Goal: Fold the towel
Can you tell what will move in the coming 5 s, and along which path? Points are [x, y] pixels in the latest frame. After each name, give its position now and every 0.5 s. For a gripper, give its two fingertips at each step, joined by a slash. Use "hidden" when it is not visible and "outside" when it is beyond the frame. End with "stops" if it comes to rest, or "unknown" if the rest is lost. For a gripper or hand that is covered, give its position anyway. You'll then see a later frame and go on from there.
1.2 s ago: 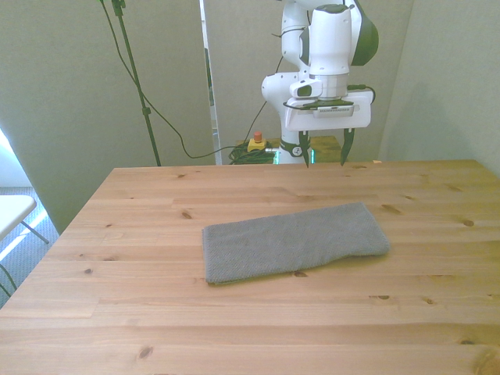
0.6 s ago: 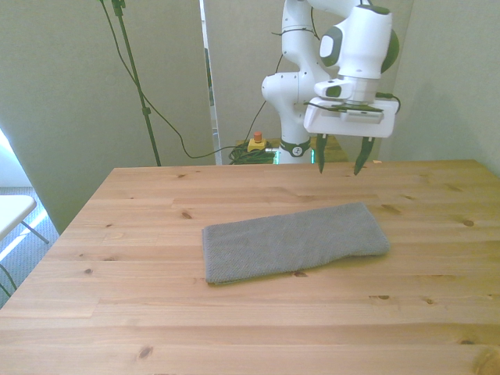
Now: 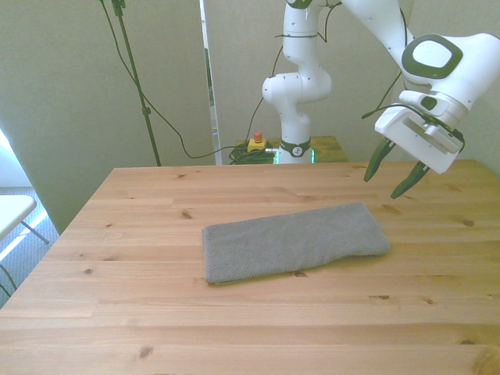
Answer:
gray towel: [294, 242] [294, 242] [294, 242] [294, 242] [294, 242] [294, 242] [288, 241] [280, 238] [273, 237] [265, 235] [253, 235]
gripper: [370, 177]/[394, 192] [387, 196]/[406, 212] [375, 205]/[395, 221] [349, 208]/[370, 226] [347, 210]/[369, 227] [354, 216]/[370, 228] [355, 212]/[359, 215] [322, 192]/[322, 192] [304, 188]/[304, 188] [283, 182]/[283, 182] [251, 171]/[251, 171]

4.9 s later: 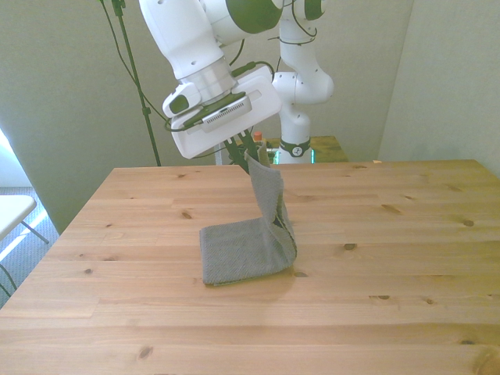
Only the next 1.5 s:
gray towel: [254, 234] [248, 239] [243, 243] [237, 248]
gripper: [257, 173]/[257, 173] [224, 171]/[224, 171] [204, 194]/[204, 194] [205, 196]/[206, 195]

